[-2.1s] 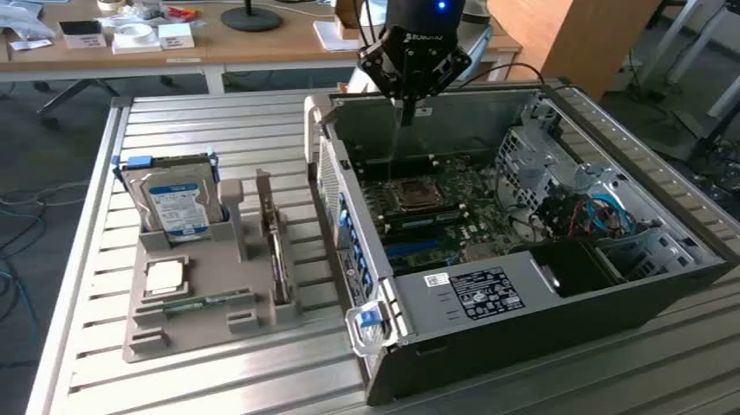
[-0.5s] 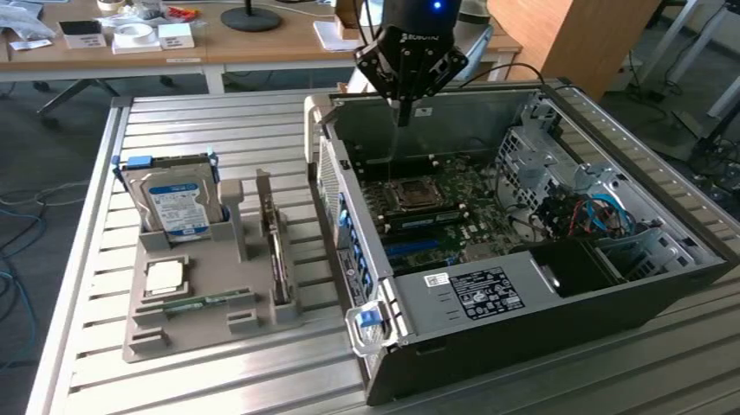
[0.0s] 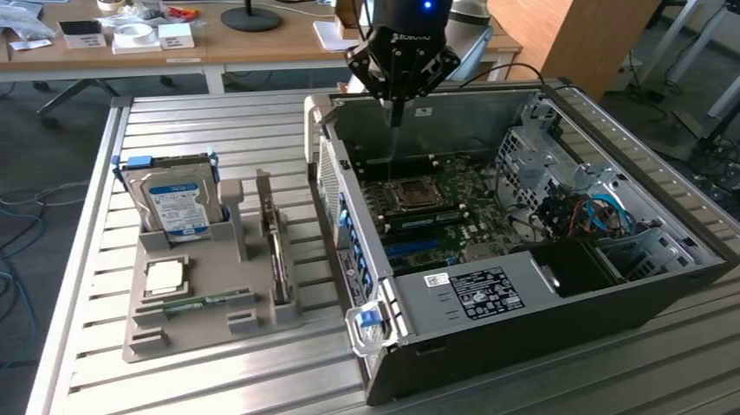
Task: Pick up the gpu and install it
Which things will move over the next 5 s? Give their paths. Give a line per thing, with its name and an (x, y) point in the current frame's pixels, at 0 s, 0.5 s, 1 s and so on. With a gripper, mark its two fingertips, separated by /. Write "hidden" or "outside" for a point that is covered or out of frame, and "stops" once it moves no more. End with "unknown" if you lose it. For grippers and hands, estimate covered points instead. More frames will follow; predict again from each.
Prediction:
gripper: (392, 121)/(391, 122) (383, 122)/(382, 122) (375, 123)/(375, 123) (367, 124)/(366, 124) (359, 125)/(359, 125) (353, 125)/(353, 125) (347, 126)/(347, 126) (341, 126)/(340, 126) (333, 127)/(332, 127) (324, 127)/(324, 127) (317, 128)/(316, 128)

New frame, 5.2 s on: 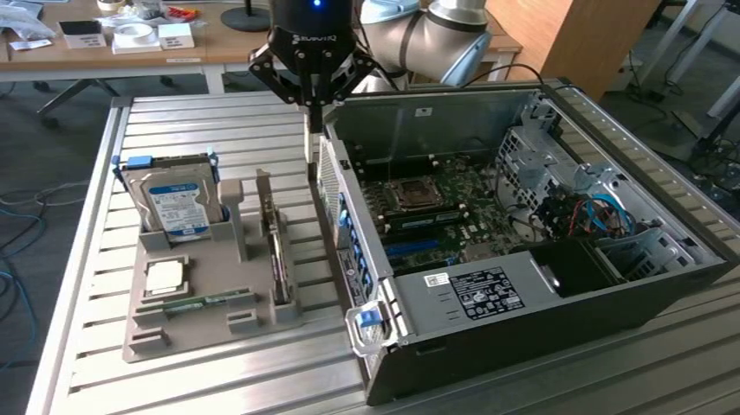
gripper: (314, 128)/(313, 128) (306, 129)/(305, 129) (298, 130)/(297, 130) (290, 130)/(290, 130) (283, 131)/(283, 131) (278, 132)/(277, 132) (273, 132)/(273, 132) (269, 132)/(268, 132) stops

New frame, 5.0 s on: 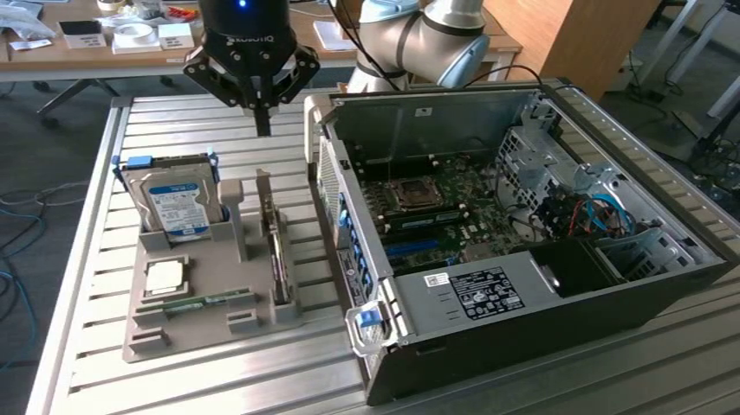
gripper: (264, 131)/(263, 131) (264, 133)/(263, 133) (264, 137)/(264, 137) (265, 143)/(265, 143) (266, 149)/(266, 149) (267, 152)/(266, 152) (268, 156)/(267, 156) (269, 161)/(268, 161) (270, 165)/(269, 165) stops

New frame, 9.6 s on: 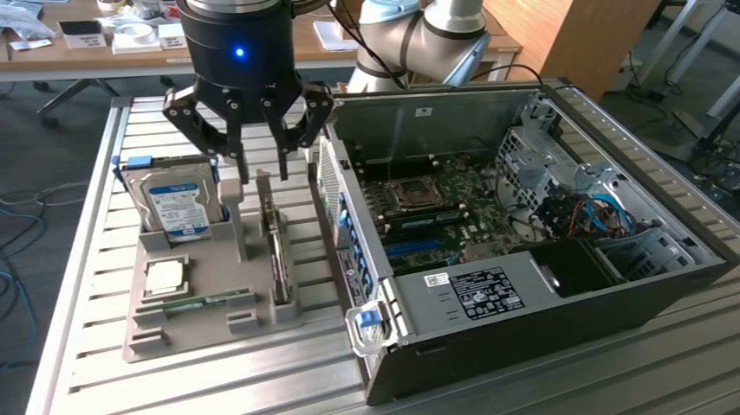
gripper: (280, 176)/(249, 178) (283, 175)/(245, 179) (284, 181)/(246, 185) (284, 187)/(248, 191) (285, 192)/(248, 195) (285, 192)/(248, 195) (285, 195)/(249, 198) (285, 199)/(250, 203) stops

